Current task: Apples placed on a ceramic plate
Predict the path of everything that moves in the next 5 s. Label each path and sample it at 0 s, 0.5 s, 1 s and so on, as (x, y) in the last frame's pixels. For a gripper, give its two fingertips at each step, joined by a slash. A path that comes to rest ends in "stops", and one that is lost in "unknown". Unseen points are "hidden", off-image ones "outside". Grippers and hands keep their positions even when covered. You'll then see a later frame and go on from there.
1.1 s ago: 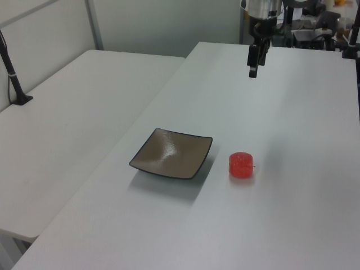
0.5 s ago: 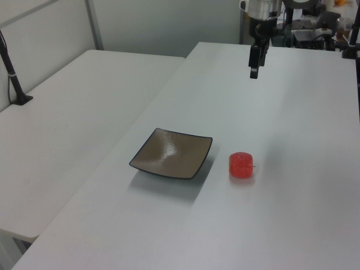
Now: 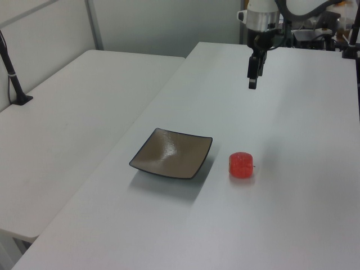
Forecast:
red apple: (241, 165) (241, 165) (241, 165) (241, 165) (229, 154) (202, 138) (175, 146) (179, 154) (171, 156) (177, 155) (180, 154)
gripper: (259, 76)/(253, 88) (253, 102)/(251, 116) (243, 140)/(241, 157) (244, 156)/(243, 172) (233, 148)/(231, 161) (207, 126)/(203, 137) (196, 134)/(188, 151) (193, 126)/(185, 143) (215, 107)/(205, 122) (249, 74)/(242, 89) (259, 67)/(249, 79)

